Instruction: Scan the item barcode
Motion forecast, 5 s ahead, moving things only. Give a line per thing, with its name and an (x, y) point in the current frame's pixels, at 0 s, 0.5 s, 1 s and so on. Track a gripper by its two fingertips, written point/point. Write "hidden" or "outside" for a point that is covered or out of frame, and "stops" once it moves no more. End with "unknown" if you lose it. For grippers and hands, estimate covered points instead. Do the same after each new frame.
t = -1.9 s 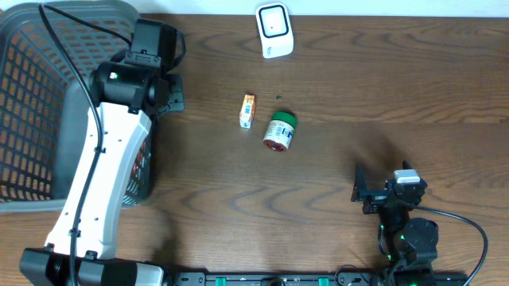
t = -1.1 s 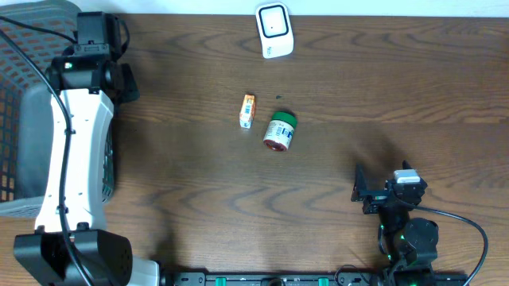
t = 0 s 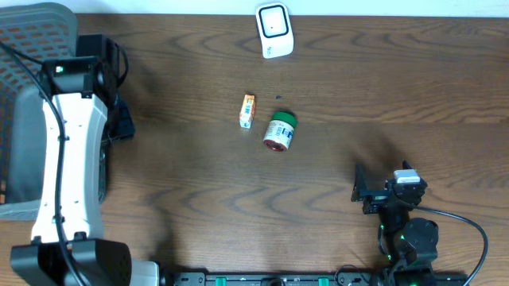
red snack pouch: hidden (64, 153) (64, 153) (64, 153) (64, 153) (64, 153) (64, 153) (65, 153) (65, 152) (55, 139) (18, 94)
robot's left gripper: (87, 144)/(113, 138) (75, 148)/(104, 143) (80, 71)/(120, 62) outside/(15, 70) (25, 127)/(58, 102) (36, 134)/(68, 111) (42, 147)/(73, 124) (50, 156)/(80, 135) (60, 146)/(64, 142) (42, 130)/(45, 127) outside

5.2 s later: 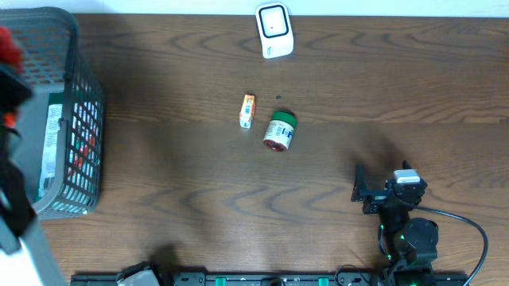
red snack pouch: (3, 75) (136, 94) (196, 124) (202, 132) stops
robot's left gripper: outside (170, 91)/(175, 90) (200, 115)/(204, 115) (186, 105)/(199, 101) (207, 124)/(210, 124) (203, 147)/(207, 147) (200, 119)/(203, 119) (214, 125)/(217, 125) (205, 124)/(222, 123) (215, 119)/(217, 119) (232, 135)/(235, 135)

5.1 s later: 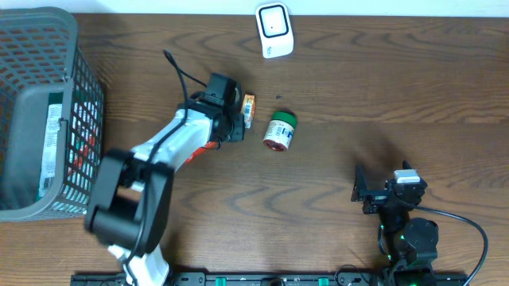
robot's left gripper: (231, 131)/(235, 131) (216, 111)/(224, 111) (221, 133)/(229, 133) (170, 95)/(178, 94) (170, 123)/(175, 122) (175, 131)/(189, 127) (34, 54)/(70, 34) outside/(29, 116) (45, 164)/(68, 137) (61, 157)/(88, 134) (69, 162)/(90, 144)

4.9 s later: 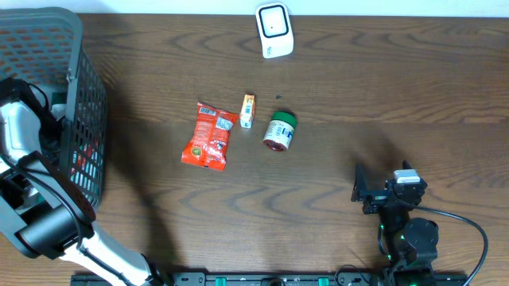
red stick sachet: (83, 156) (81, 160) (77, 153) (77, 149) (78, 149) (51, 114) (48, 82) (170, 92) (260, 109) (305, 136) (318, 140)
robot's left gripper: (68, 161)/(90, 143) (74, 163)/(89, 150) (70, 145)/(71, 143) (52, 144)/(71, 126) (57, 143)/(77, 126) (69, 142)/(70, 141) (50, 70)/(52, 69) (200, 76)/(201, 76) (272, 113)/(273, 113) (324, 125)/(326, 125) (311, 118)/(336, 124)

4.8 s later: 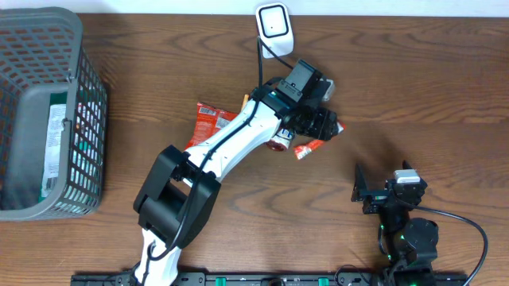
light teal wipes pack: (82, 171) (82, 171) (82, 171) (82, 171) (82, 171) (82, 171) (80, 172) (78, 172) (45, 160) (91, 136) (162, 134)
robot's left gripper: (315, 125)/(337, 131) (283, 91)/(312, 99) (72, 47)/(108, 33) (21, 127)/(50, 101) (49, 164)/(75, 137) (42, 179)/(64, 147) (64, 198)/(85, 165) (75, 181)/(77, 179) (34, 145)/(35, 142) (24, 112)/(26, 110) (162, 130)/(165, 128)

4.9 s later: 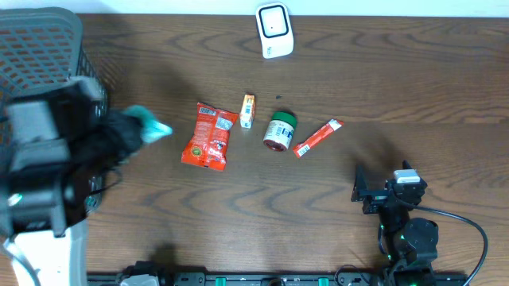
light teal wipes pack: (144, 126) (232, 163) (253, 175) (253, 176) (254, 177) (253, 178) (249, 176) stops
robot's left gripper: (137, 125)/(140, 123) (236, 156)/(240, 155) (241, 169)/(268, 174) (255, 168)/(256, 168) (257, 174)/(261, 175) (242, 181)/(269, 186) (239, 130)/(273, 139) (21, 72)/(75, 49) outside/(39, 103) (57, 154)/(90, 135) (71, 149)/(81, 142)

